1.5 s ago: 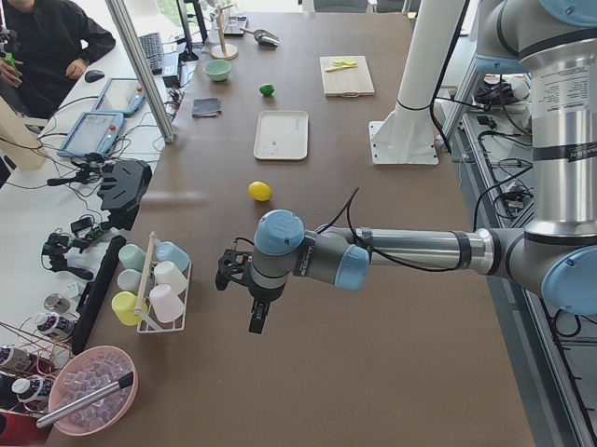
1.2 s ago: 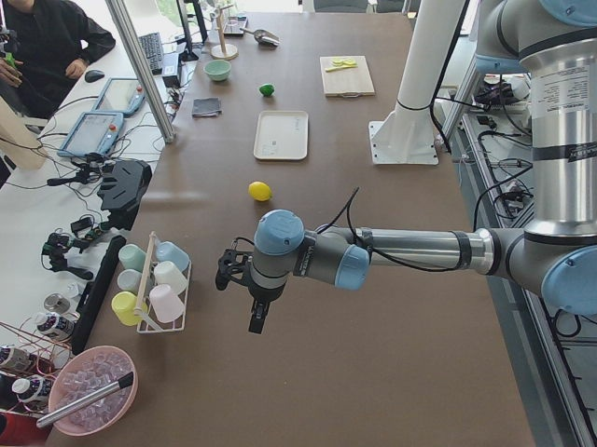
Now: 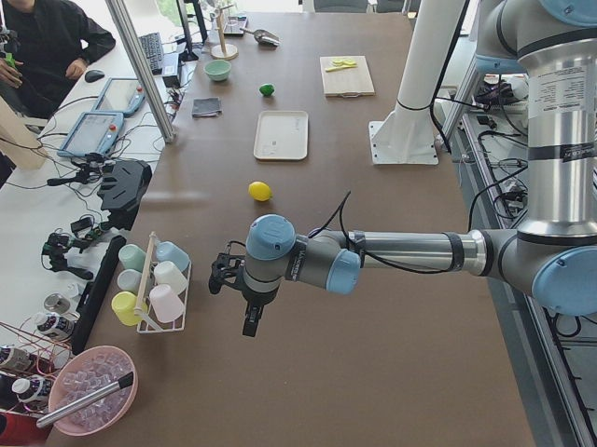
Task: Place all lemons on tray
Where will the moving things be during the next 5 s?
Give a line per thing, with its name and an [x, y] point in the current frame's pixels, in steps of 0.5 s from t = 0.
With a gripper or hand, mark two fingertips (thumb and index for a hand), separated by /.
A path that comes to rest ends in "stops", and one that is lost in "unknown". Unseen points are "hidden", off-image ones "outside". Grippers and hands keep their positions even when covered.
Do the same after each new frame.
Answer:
robot's left gripper: [249, 330]/[258, 297] [251, 315]/[261, 282] [257, 315]/[267, 282] [258, 315]/[268, 282] [257, 311]/[264, 277] [255, 303]/[259, 269] [256, 286]/[259, 253] [253, 279]/[255, 247] [246, 273]/[250, 242] [242, 262]/[245, 233] [242, 258]/[245, 230]
robot's right gripper: [300, 10]/[302, 4] [300, 10]/[301, 3] [298, 9]/[299, 3] [296, 9]/[296, 5] [291, 16]/[291, 10] [285, 30]/[284, 24] [278, 48]/[278, 42] [275, 69]/[275, 62] [272, 83]/[272, 75] [268, 87]/[269, 79] [267, 92]/[268, 83]

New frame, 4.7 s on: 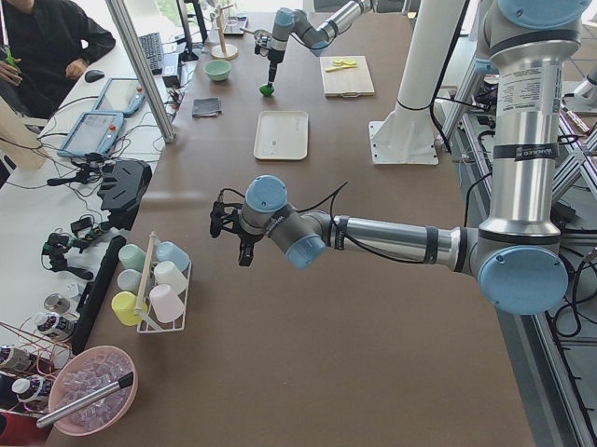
green lime: [267, 89] [266, 89] [266, 89] [265, 88] [261, 80] stops
robot's left gripper: [242, 260]/[245, 231] [240, 258]/[244, 229] [236, 254]/[240, 226] [235, 250]/[239, 222] [239, 228]/[241, 202] [254, 205]/[256, 182] [259, 195]/[266, 176] [248, 194]/[262, 179] [247, 191]/[261, 176] [251, 192]/[265, 178] [251, 195]/[264, 181]

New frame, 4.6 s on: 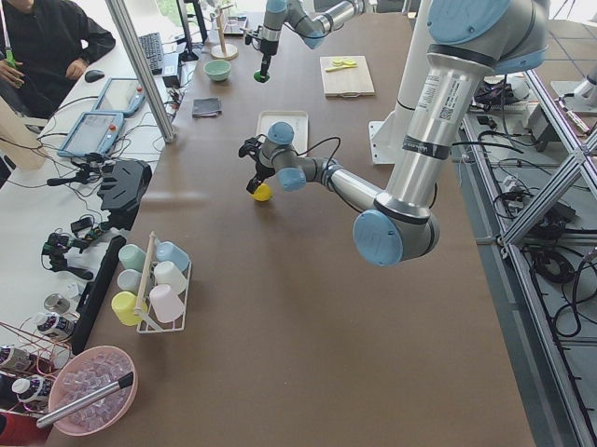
yellow lemon: [261, 192] [261, 192] [261, 193] [265, 175] [270, 152] [275, 136] [279, 137] [282, 139] [283, 140] stops
green lime: [261, 76] [261, 76] [261, 76] [265, 80] [270, 86] [274, 93] [276, 103] [278, 112] hidden hidden hidden
robot's left gripper: [251, 193]/[265, 179] [251, 196]/[265, 182] [251, 199]/[265, 185] [255, 193]/[265, 182] [259, 158]/[266, 146] [273, 144]/[277, 131] [277, 143]/[281, 131] [279, 146]/[282, 134] [280, 146]/[283, 135] [278, 148]/[283, 133] [260, 145]/[268, 130]
robot's right gripper: [261, 85]/[262, 80] [261, 85]/[263, 80] [261, 85]/[263, 79] [261, 84]/[263, 79] [265, 88]/[266, 83] [275, 105]/[276, 100] [274, 117]/[276, 111] [277, 122]/[278, 116] [281, 127]/[282, 120] [275, 124]/[278, 114] [263, 106]/[267, 98]

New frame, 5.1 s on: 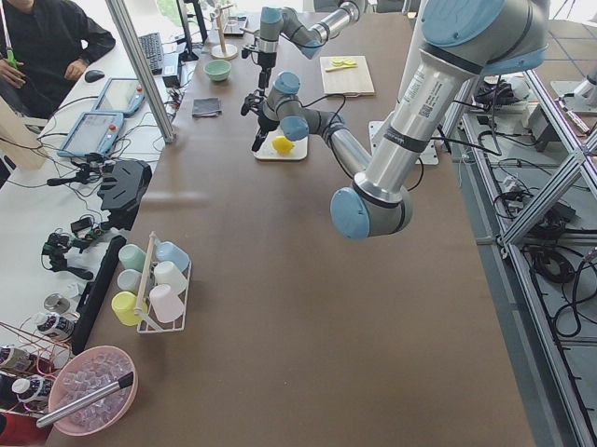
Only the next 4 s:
hand on the right: [66, 71]/[64, 77] [66, 70]/[64, 77] [66, 70]/[64, 77] [66, 70]/[64, 76] [66, 70]/[64, 76] [66, 70]/[64, 76] [66, 70]/[64, 76] [57, 57]/[54, 62] [28, 20]/[24, 17]
robot's left gripper: [254, 151]/[262, 135] [243, 178]/[252, 161] [243, 213]/[252, 194] [229, 274]/[243, 250] [241, 310]/[254, 279] [249, 313]/[259, 281] [245, 304]/[254, 272] stops
robot's right gripper: [260, 99]/[264, 91] [255, 74]/[256, 65] [260, 64]/[260, 54] [272, 42]/[267, 32] [289, 22]/[285, 14] [294, 19]/[290, 12] stops

